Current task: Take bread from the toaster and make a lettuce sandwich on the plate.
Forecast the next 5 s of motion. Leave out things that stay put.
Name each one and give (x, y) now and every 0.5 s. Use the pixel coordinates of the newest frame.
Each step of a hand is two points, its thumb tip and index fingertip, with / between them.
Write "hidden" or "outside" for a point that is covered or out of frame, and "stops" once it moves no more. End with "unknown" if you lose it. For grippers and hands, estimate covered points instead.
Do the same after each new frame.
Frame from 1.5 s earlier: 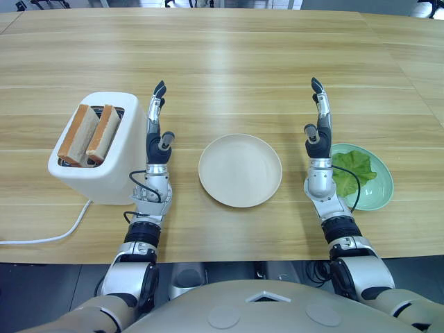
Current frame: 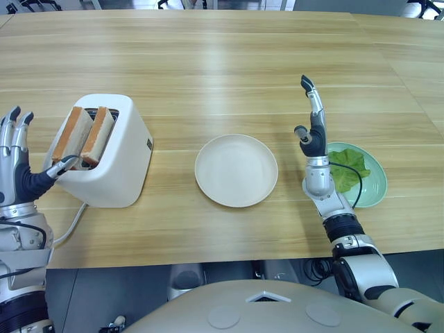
white bread slice: (77, 142) (76, 141) (76, 140) (74, 137) (70, 129) (56, 112) (40, 82) (135, 115) (246, 159) (244, 164) (246, 168)
left robot hand: (77, 157)/(32, 113) (77, 155)/(42, 120) (77, 152)/(53, 127) (72, 146)/(56, 129) (61, 137)/(49, 124) (38, 110)/(26, 98) (6, 90)/(6, 76) (113, 113)/(110, 101) (243, 140)/(233, 133) (237, 150)/(230, 137) (234, 160)/(228, 132)
right robot hand: (298, 129)/(302, 78) (294, 131)/(298, 82) (290, 133)/(293, 85) (287, 135)/(290, 87) (287, 135)/(290, 89) (287, 135)/(291, 90) (289, 134)/(294, 90) (309, 129)/(320, 84) (332, 123)/(349, 78) (363, 125)/(389, 81) (365, 137)/(394, 99)

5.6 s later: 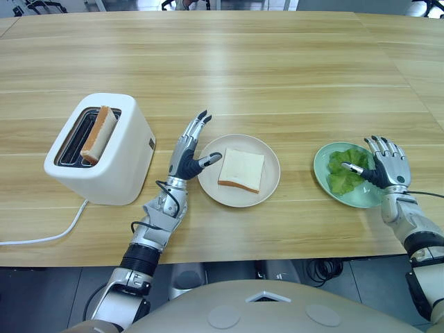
green lettuce leaf: (350, 171) (350, 171) (352, 173) (356, 176) (346, 164) (287, 146) (262, 158) (250, 161) (243, 162) (238, 162) (238, 162)
left robot hand: (221, 155)/(211, 116) (214, 153)/(203, 110) (216, 153)/(205, 111) (217, 156)/(205, 114) (216, 155)/(205, 112) (218, 153)/(206, 111) (218, 152)/(205, 109) (211, 152)/(197, 105) (203, 152)/(187, 101) (163, 151)/(136, 98) (112, 149)/(71, 106)
right robot hand: (342, 164)/(365, 139) (341, 171)/(362, 146) (344, 175)/(357, 160) (360, 175)/(361, 163) (352, 156)/(352, 144) (295, 139)/(293, 127) (261, 151)/(257, 140) (247, 161)/(242, 141) (239, 172)/(233, 139) (236, 175)/(231, 132) (242, 168)/(240, 121)

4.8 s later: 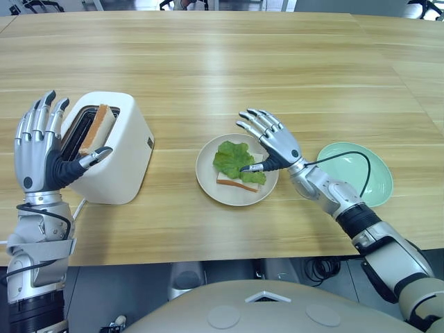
white bread slice: (99, 138) (99, 138) (96, 136) (116, 117) (142, 95) (170, 94) (202, 125) (234, 157) (244, 163) stops
left robot hand: (112, 149)/(68, 99) (112, 150)/(75, 117) (97, 143)/(79, 128) (107, 125)/(93, 112) (123, 103)/(109, 90) (149, 98)/(138, 86) (191, 119)/(185, 109) (232, 139)/(232, 132) (242, 143)/(241, 137) (239, 143)/(238, 127) (233, 142)/(232, 111)
right robot hand: (240, 170)/(237, 123) (245, 165)/(244, 117) (245, 166)/(244, 118) (248, 163)/(250, 115) (252, 159)/(256, 110) (255, 163)/(258, 115) (257, 180)/(252, 133) (259, 196)/(246, 152) (261, 210)/(240, 161) (259, 214)/(238, 167) (256, 213)/(238, 170)

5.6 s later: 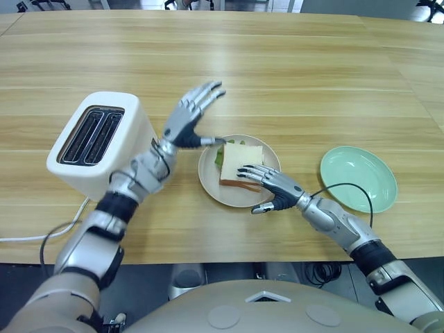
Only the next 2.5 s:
white bread slice: (242, 170) (242, 170) (242, 170) (242, 155) (237, 129) (238, 126)
white bread slice: (242, 164) (243, 162) (243, 162) (243, 149) (238, 124) (239, 120)
green lettuce leaf: (241, 162) (241, 160) (241, 160) (241, 147) (236, 122) (237, 119)
beige round plate: (240, 171) (240, 171) (240, 171) (241, 155) (235, 129) (236, 125)
left robot hand: (225, 142)/(225, 92) (227, 182)/(227, 174) (218, 230)/(221, 224) (220, 193)/(222, 186) (217, 158)/(218, 152) (215, 148)/(216, 142)
right robot hand: (252, 211)/(237, 175) (273, 197)/(271, 180) (273, 226)/(268, 221) (261, 195)/(258, 188) (258, 160)/(256, 152) (256, 151)/(255, 144)

